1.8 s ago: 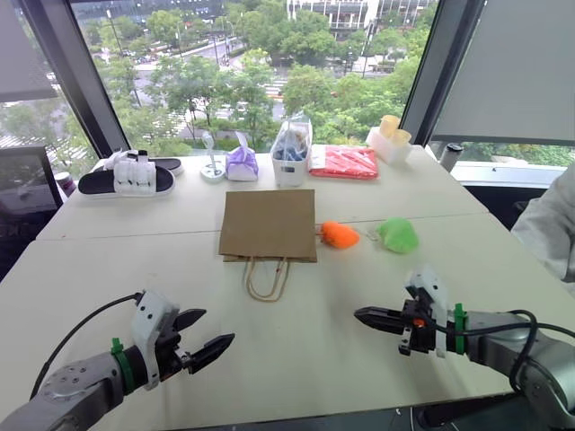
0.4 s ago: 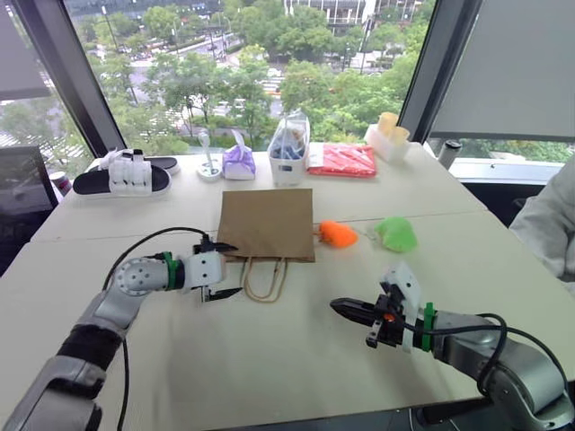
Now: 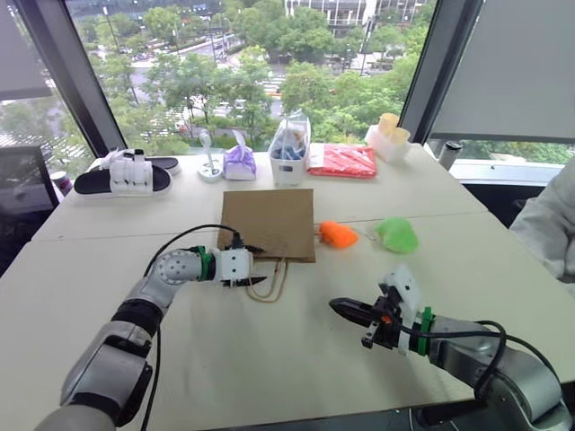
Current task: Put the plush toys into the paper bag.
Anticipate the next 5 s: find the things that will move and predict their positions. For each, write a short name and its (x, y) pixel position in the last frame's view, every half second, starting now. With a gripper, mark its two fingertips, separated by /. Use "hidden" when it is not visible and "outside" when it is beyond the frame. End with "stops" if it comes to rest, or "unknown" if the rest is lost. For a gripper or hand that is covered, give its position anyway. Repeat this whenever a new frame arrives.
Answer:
brown paper bag: (267, 227) (262, 227) (262, 233) (262, 241) (262, 249) (265, 252) stops
orange plush toy: (337, 234) (330, 234) (327, 233) (326, 233) (325, 233) (324, 233) (326, 234) (328, 234) (325, 233) (323, 232) (328, 222)
green plush toy: (395, 234) (387, 233) (385, 232) (383, 232) (381, 232) (381, 232) (383, 232) (384, 232) (382, 231) stops
left gripper: (268, 277)/(265, 251) (260, 252)/(259, 238) (259, 238)/(258, 234) (272, 232)/(271, 229) (286, 226)/(283, 223) (297, 206)/(294, 203) (295, 201)/(292, 199) (287, 205)/(284, 202) (287, 208)/(284, 206) (287, 212)/(284, 210) (288, 214)/(286, 212)
right gripper: (329, 304)/(332, 301) (310, 285)/(312, 282) (282, 266)/(285, 263) (274, 267)/(277, 264) (266, 268)/(268, 266) (260, 266)/(262, 264) (266, 260)/(269, 258) (290, 251)/(294, 248) (303, 242)/(308, 238) (316, 234)/(323, 229) (329, 222)/(335, 217)

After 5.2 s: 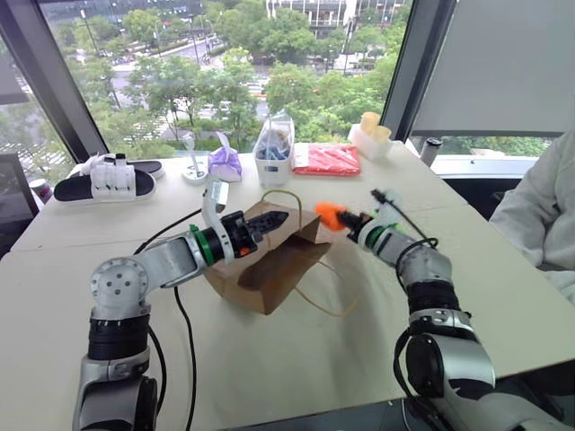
orange plush toy: (332, 215) (345, 237) (310, 259) (291, 263) (277, 262) (271, 247) stops
green plush toy: (380, 230) (376, 229) (380, 230) (380, 230) (381, 230) (384, 231) (374, 231) (350, 241) (327, 251) (304, 261) (294, 259)
right gripper: (335, 215)/(340, 211) (352, 235)/(361, 229) (317, 257)/(324, 250) (291, 260)/(299, 250) (287, 254)/(303, 235) (352, 210)/(380, 198) (361, 230)/(380, 221) (341, 242)/(356, 233) (322, 254)/(331, 246) (315, 266)/(323, 260) (331, 269)/(338, 265)

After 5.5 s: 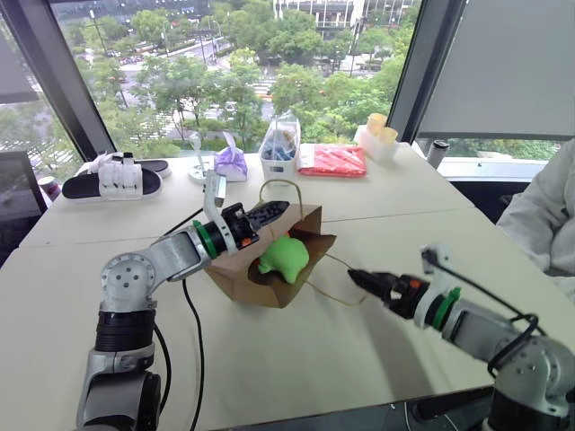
brown paper bag: (270, 256) (278, 253) (292, 249) (297, 255) (300, 260) (300, 261) (311, 263) (311, 263) (312, 265) (311, 270) (311, 271)
orange plush toy: (271, 249) hidden (305, 241) hidden hidden (314, 256) (319, 257) (319, 257) hidden hidden hidden
green plush toy: (285, 258) (287, 252) (294, 245) (291, 257) hidden (290, 272) (297, 274) (297, 274) hidden hidden hidden
left gripper: (289, 203)/(287, 201) (291, 198)/(289, 196) (294, 191)/(291, 189) (295, 195)/(292, 193) (296, 195)/(294, 193) (271, 182)/(265, 179) (250, 199)/(242, 197) (243, 249)/(228, 240) (264, 277)/(252, 257) (279, 296)/(264, 268) (288, 286)/(277, 267)
right gripper: (348, 271)/(353, 270) (345, 254)/(350, 252) (352, 214)/(357, 211) (349, 205)/(353, 204) (344, 198)/(349, 196) (349, 246)/(359, 240) (349, 249)/(359, 242) (302, 286)/(306, 284) (280, 277)/(285, 274) (272, 276)/(277, 273) (276, 272)/(280, 270)

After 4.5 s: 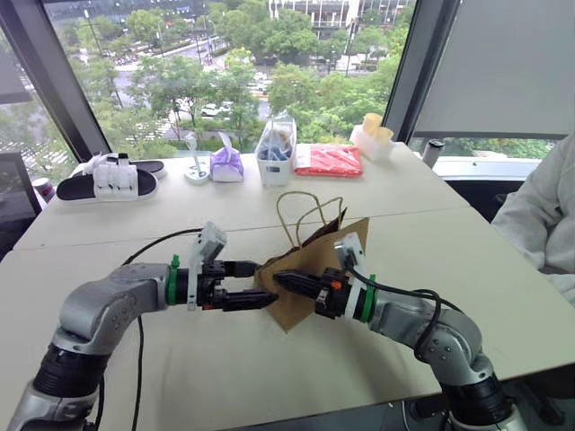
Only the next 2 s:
brown paper bag: (311, 270) (311, 271) (312, 269) (319, 254) (321, 260)
left gripper: (279, 296)/(264, 268) (288, 286)/(277, 267) (282, 267)/(279, 265) (287, 231)/(284, 227) (281, 251)/(275, 236)
right gripper: (272, 276)/(277, 273) (276, 272)/(280, 270) (289, 271)/(293, 269) (322, 277)/(327, 275) (337, 279)/(342, 276)

